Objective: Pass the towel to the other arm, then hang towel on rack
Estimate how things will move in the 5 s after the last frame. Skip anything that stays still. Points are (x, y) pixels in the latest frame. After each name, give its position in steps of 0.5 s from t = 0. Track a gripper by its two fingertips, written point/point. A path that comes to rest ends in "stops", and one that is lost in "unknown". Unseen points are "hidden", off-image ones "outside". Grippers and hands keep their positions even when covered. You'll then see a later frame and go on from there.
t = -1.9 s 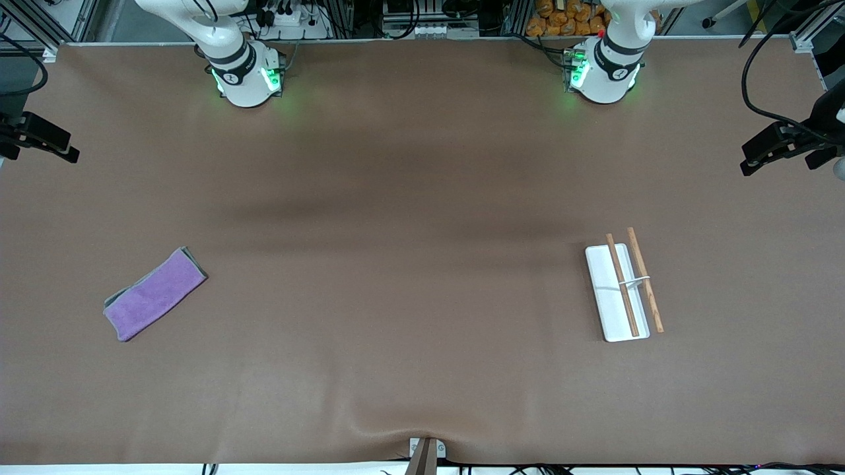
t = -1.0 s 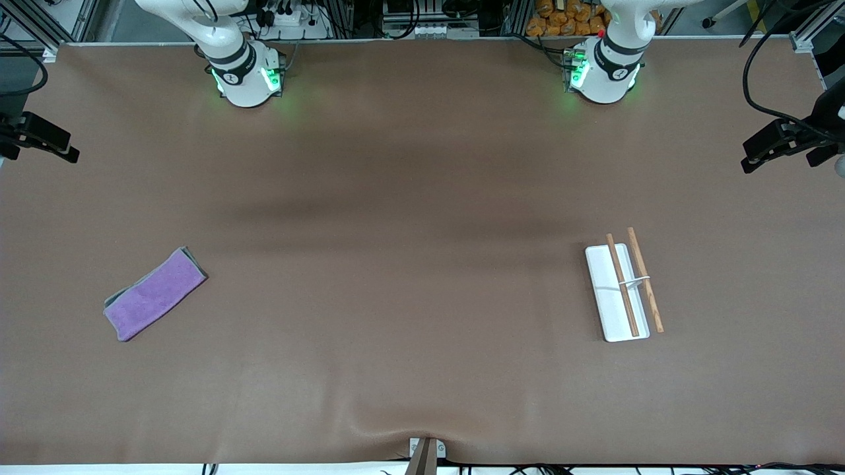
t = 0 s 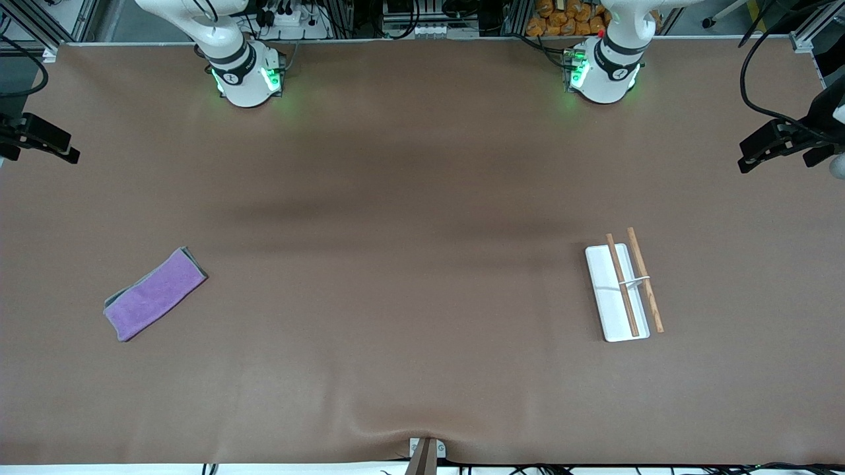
purple towel: (156, 293) (156, 293) (156, 293) (156, 293) (156, 293) (156, 293) (156, 293) (154, 294) (154, 297) (142, 304) (124, 317)
robot's right gripper: (21, 155)/(76, 158) (36, 171)/(89, 174) (44, 234)/(86, 244) (79, 284)/(112, 295) (99, 297)/(130, 305) (101, 292)/(130, 300) (104, 292)/(132, 299) (115, 296)/(124, 297) (122, 298)/(122, 299) (111, 307)/(111, 307) (95, 307)/(96, 307)

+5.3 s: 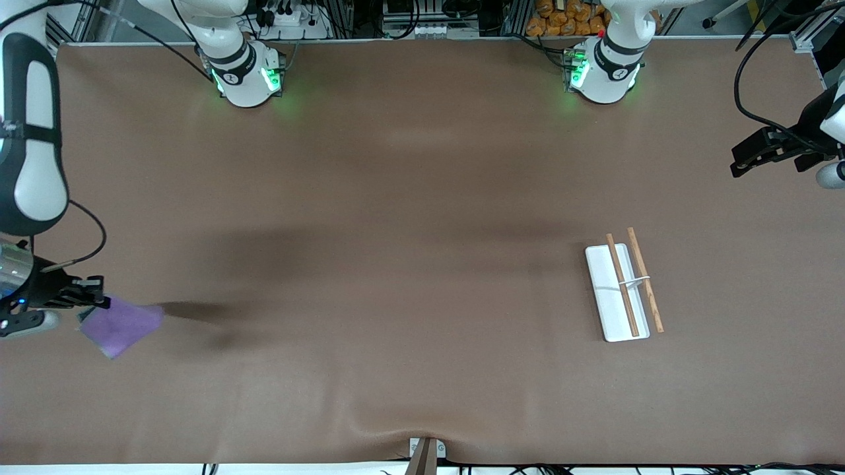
purple towel: (119, 326) (180, 331) (237, 319) (302, 298) (368, 276) (428, 255) (437, 250) (447, 244) (455, 239) (459, 235) (499, 253)
robot's left gripper: (736, 172)/(794, 167) (733, 172)/(791, 167) (728, 175)/(785, 170) (674, 197)/(726, 189) (594, 241)/(634, 227) (548, 262)/(576, 240) (504, 265)/(523, 232) (475, 265)/(491, 228) (476, 274)/(490, 237) (465, 261)/(472, 243) (482, 260)/(482, 258)
robot's right gripper: (105, 304)/(106, 304) (164, 309)/(165, 309) (222, 302)/(223, 302) (297, 286)/(297, 285) (373, 254)/(374, 254) (425, 226)/(426, 226) (456, 219)/(457, 218) (457, 218)/(458, 218) (457, 218)/(458, 218) (470, 214)/(471, 214) (474, 215)/(475, 215)

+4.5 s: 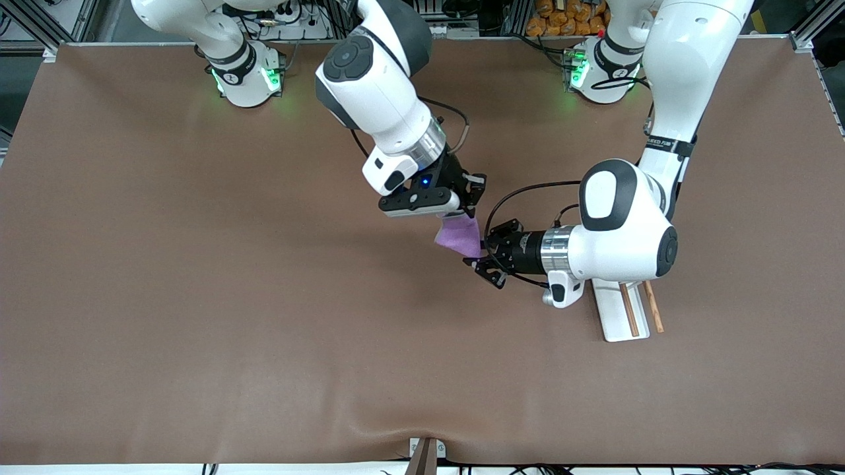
purple towel: (459, 235) (501, 253) (544, 270) (593, 280) (621, 282) (634, 280) stops
robot's left gripper: (465, 260)/(471, 244) (484, 260)/(484, 259) (566, 271)/(566, 269) (602, 281)/(602, 280) (645, 287)/(645, 286) (657, 285)/(657, 284) (659, 285)/(660, 284) (663, 289)/(667, 276) (669, 295)/(677, 270) (679, 289)/(686, 266) (708, 259)/(723, 240)
robot's right gripper: (471, 214)/(472, 214) (474, 215)/(475, 215) (455, 219)/(482, 218) (356, 239)/(400, 233) (237, 250)/(281, 244) (134, 211)/(185, 207) (47, 185)/(100, 181) (32, 148)/(86, 149) (20, 154)/(74, 158) stops

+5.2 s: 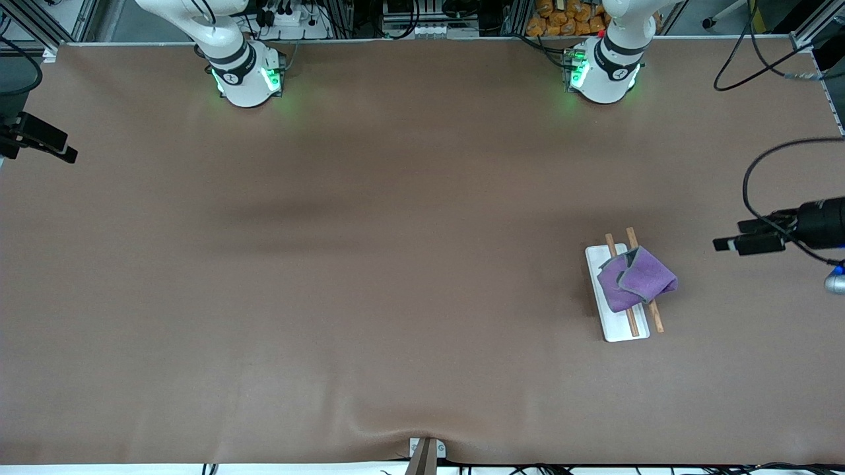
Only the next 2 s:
robot's left gripper: (716, 245)/(738, 228) (719, 214)/(761, 201) (731, 201)/(781, 193) (723, 188)/(777, 181) (731, 169)/(786, 162)

